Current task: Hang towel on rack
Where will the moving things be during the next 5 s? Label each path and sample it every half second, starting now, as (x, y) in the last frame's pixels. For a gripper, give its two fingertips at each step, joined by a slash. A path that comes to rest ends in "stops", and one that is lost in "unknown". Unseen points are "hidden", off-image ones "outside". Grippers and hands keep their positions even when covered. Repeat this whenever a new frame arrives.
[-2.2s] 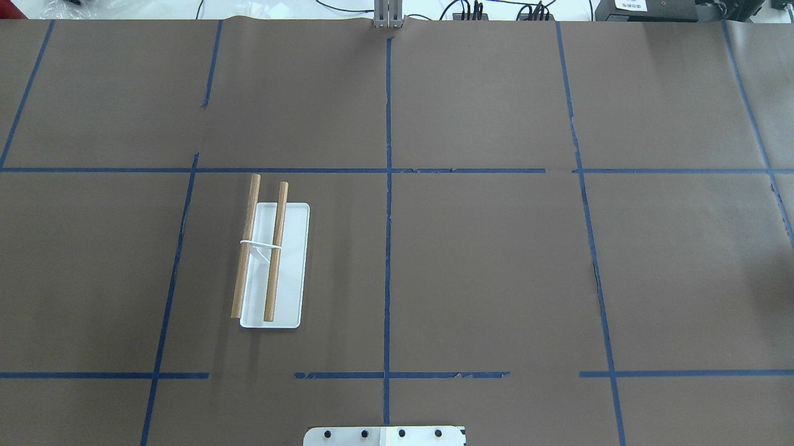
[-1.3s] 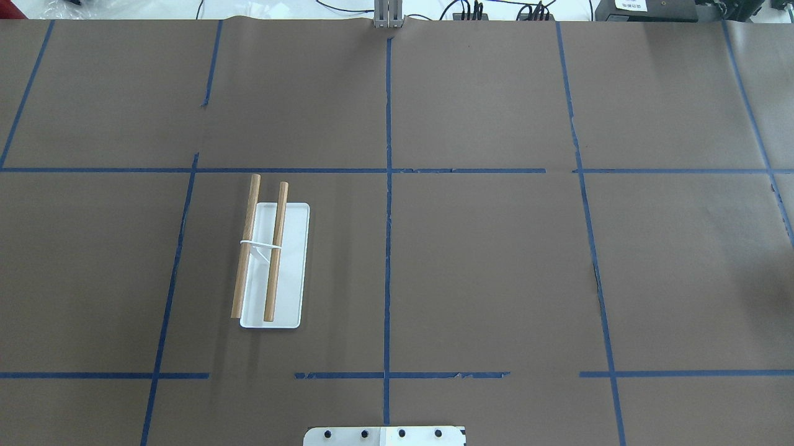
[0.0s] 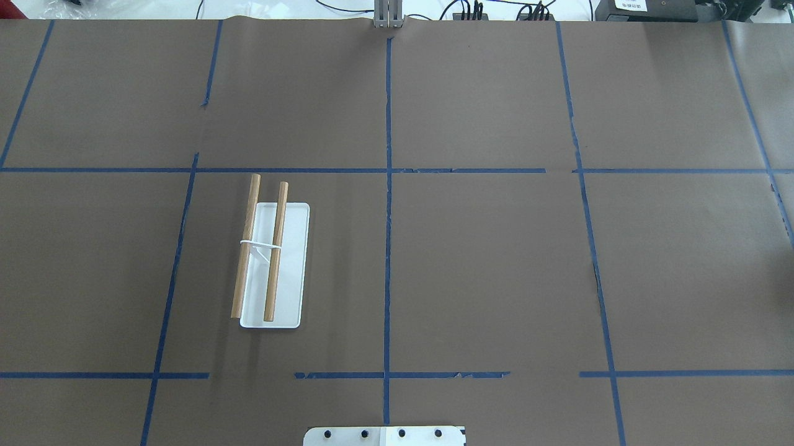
purple towel: hidden hidden hidden hidden hidden hidden (603, 150) (526, 172) (448, 194) (413, 202) (409, 202)
robot's left gripper: outside outside outside outside outside outside (6, 58)/(50, 55) (161, 87)/(204, 55) (271, 141)/(308, 98) (323, 171)/(351, 127) (345, 178)/(369, 137)
robot's right gripper: outside outside outside outside outside (742, 101)/(743, 100) (624, 110)/(625, 109) (532, 138)/(533, 138) (448, 165)/(450, 165) (426, 168)/(427, 167) (416, 170)/(417, 169)

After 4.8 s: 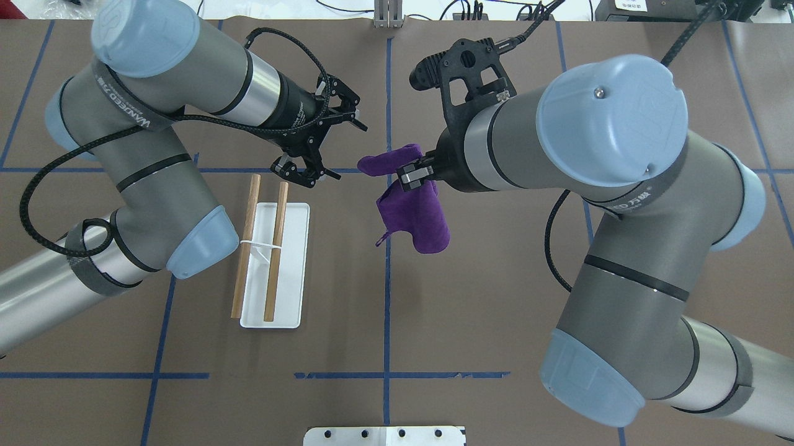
purple towel: (411, 201) (407, 203) (397, 210) (375, 229) (339, 235) (302, 239) (263, 240) (278, 242) stops
robot's left gripper: (337, 174)/(362, 131) (352, 181)/(372, 147) (360, 171)/(360, 170) (341, 174)/(341, 173) (298, 194)/(299, 193) (209, 217)/(210, 217) (153, 222)/(154, 222) (131, 220)/(152, 217) outside/(42, 187) outside outside
robot's right gripper: (421, 169)/(422, 168) (414, 170)/(415, 169) (415, 170)/(417, 170) (418, 190)/(434, 184) (470, 192)/(521, 177) (547, 170)/(597, 149) (636, 156)/(681, 129) (685, 152)/(729, 128) outside outside outside

